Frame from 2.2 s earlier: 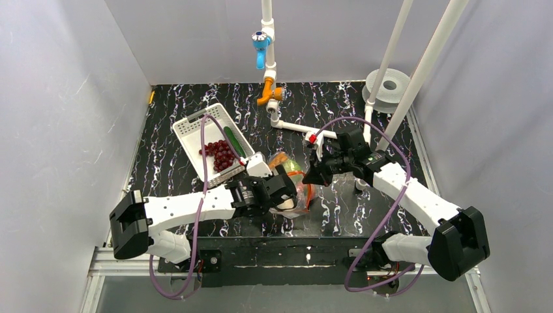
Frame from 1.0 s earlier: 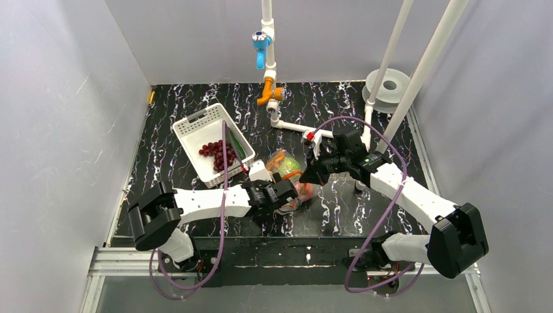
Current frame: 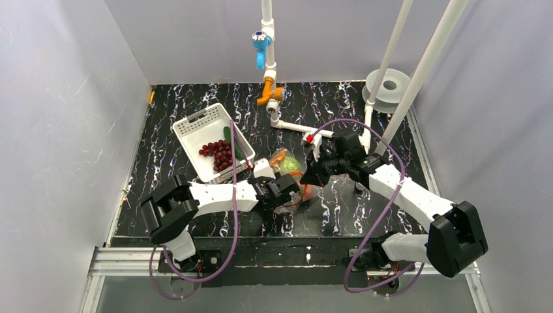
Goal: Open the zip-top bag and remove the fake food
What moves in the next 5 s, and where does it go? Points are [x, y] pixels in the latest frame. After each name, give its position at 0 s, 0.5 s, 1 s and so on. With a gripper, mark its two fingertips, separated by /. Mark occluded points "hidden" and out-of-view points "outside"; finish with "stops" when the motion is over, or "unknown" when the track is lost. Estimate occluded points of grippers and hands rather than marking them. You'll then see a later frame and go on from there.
white radish with green leaves: [288, 199] [284, 197] [280, 191] [281, 186] [285, 186] [290, 190] [292, 195] [293, 201] [283, 187] [269, 167] [256, 149]
beige garlic bulb: hidden hidden [280, 162] [282, 159] [290, 160] [295, 161] [290, 168] [283, 175] [284, 180] [288, 183] [291, 187]
robot's left gripper: [270, 199]/[282, 194] [271, 198]/[284, 194] [275, 190]/[285, 185] [280, 189]/[288, 182] [285, 195]/[293, 189] [290, 203]/[297, 197] [292, 209]/[298, 204] [292, 213]/[297, 209] [284, 201]/[288, 199] [267, 173]/[271, 173] [249, 160]/[254, 158]
robot's right gripper: [300, 180]/[300, 180] [301, 181]/[301, 181] [299, 188]/[299, 188] [301, 186]/[301, 186] [306, 182]/[306, 182] [312, 176]/[312, 176] [315, 173]/[315, 173] stops

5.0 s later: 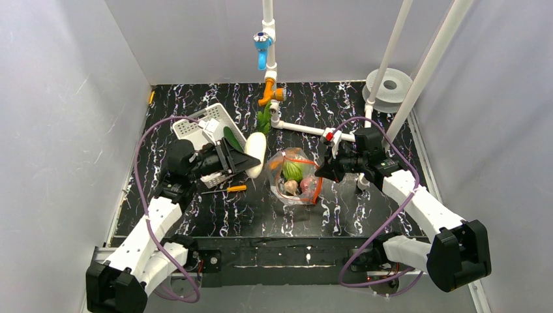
white radish with green leaves: [257, 149] [241, 146] [225, 143] [217, 140] stops
robot's left gripper: [256, 162]/[260, 161] [237, 161]/[243, 157] [219, 155]/[227, 148] [214, 150]/[223, 142] [215, 148]/[226, 137] [211, 148]/[228, 131] [228, 158]/[240, 145] [258, 179]/[271, 175] [288, 187]/[306, 189] [292, 182]/[315, 185] [284, 177]/[305, 179]

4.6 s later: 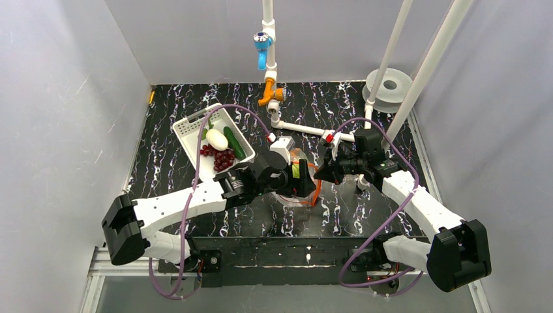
green cabbage: [293, 170] [293, 169] [294, 167] [297, 164] [298, 160] [299, 159] [299, 159] [299, 159] [302, 159] [305, 158] [308, 157]
orange toy food piece: hidden hidden hidden hidden [274, 159] [278, 156] [289, 150] [290, 149] [294, 148] [299, 147] [303, 145]
robot's left gripper: [292, 183]/[315, 186] [284, 177]/[306, 179] [282, 180]/[301, 183] [278, 183]/[293, 187] [276, 185]/[290, 188] [275, 183]/[289, 186] [278, 184]/[280, 184] [278, 182]/[279, 183] [274, 180]/[290, 182] [280, 173]/[293, 175] [283, 170]/[298, 174]

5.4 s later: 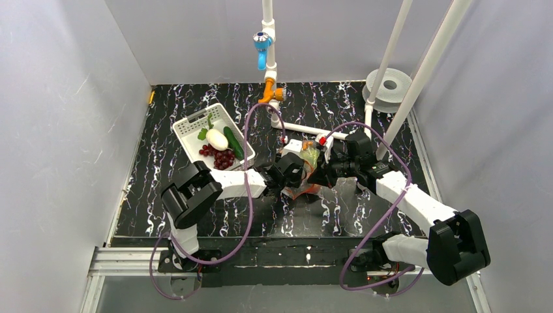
green cabbage: [309, 157] [305, 162] [296, 168] [294, 170] [294, 170] [294, 170] [295, 168] [297, 166] stops
orange toy food piece: [306, 145] [303, 148] [292, 153] [289, 155] [288, 156] [287, 155] [287, 155] [288, 155] [289, 154] stops
robot's left gripper: [286, 172]/[297, 175] [284, 170]/[295, 174] [282, 181]/[291, 182] [280, 178]/[286, 176] [284, 174]/[288, 171] [284, 181]/[291, 177] [279, 187]/[292, 184] [278, 188]/[295, 191] [282, 179]/[298, 184] [280, 181]/[294, 187] [281, 184]/[294, 190]

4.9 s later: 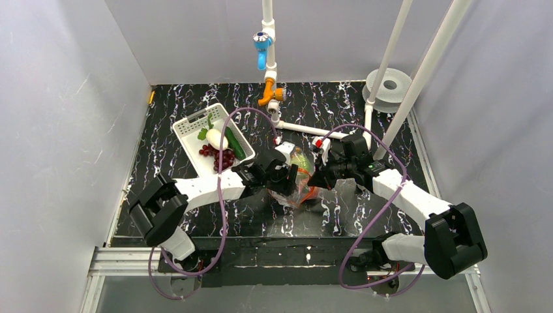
orange toy food piece: [292, 153] [293, 153] [290, 153] [286, 155] [283, 157] [280, 159] [280, 159] [280, 159] [280, 159] [282, 159] [284, 161]
robot's left gripper: [281, 181]/[294, 187] [283, 184]/[293, 189] [284, 181]/[294, 185] [275, 179]/[283, 181] [245, 165]/[252, 163] [218, 170]/[227, 165] [206, 169]/[215, 164] [202, 167]/[213, 161] [198, 171]/[220, 158] [209, 165]/[230, 157] [221, 173]/[239, 167]

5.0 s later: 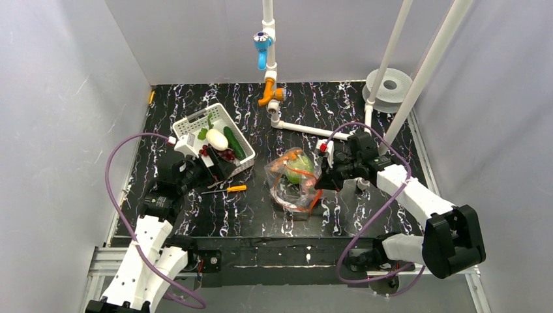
clear zip-top bag with orange seal: [294, 181] [296, 180] [295, 180] [300, 179] [301, 176] [302, 176] [301, 174] [297, 172] [297, 172] [294, 170] [291, 169]
green cabbage: [298, 169] [299, 170] [299, 170] [301, 169] [304, 167] [307, 165] [308, 163] [308, 163] [308, 163] [306, 164] [302, 164]
pink-red peach: [308, 184] [311, 185] [310, 186] [313, 190] [313, 191] [313, 191] [311, 190] [307, 186] [305, 185] [300, 184] [296, 183]
orange toy food piece: [284, 161] [287, 161] [287, 160] [292, 156] [297, 154] [300, 152] [301, 150] [301, 149] [302, 148] [300, 147] [297, 146]
robot's left gripper: [216, 171]/[235, 165] [234, 174]/[247, 167] [270, 191]/[283, 194] [289, 187]/[301, 190] [285, 182]/[297, 183] [287, 172]/[298, 172] [288, 172]/[304, 169] [292, 167]/[306, 164] [286, 162]/[299, 160] [292, 166]/[305, 164] [286, 162]/[299, 159]
robot's right gripper: [315, 186]/[315, 186] [318, 183]/[318, 183] [313, 186]/[313, 186] [313, 185]/[313, 185] [313, 185]/[313, 185] [311, 185]/[311, 185] [312, 184]/[312, 184] [312, 178]/[316, 169] [321, 156]/[326, 151] [319, 158]/[322, 155] [314, 161]/[318, 158]

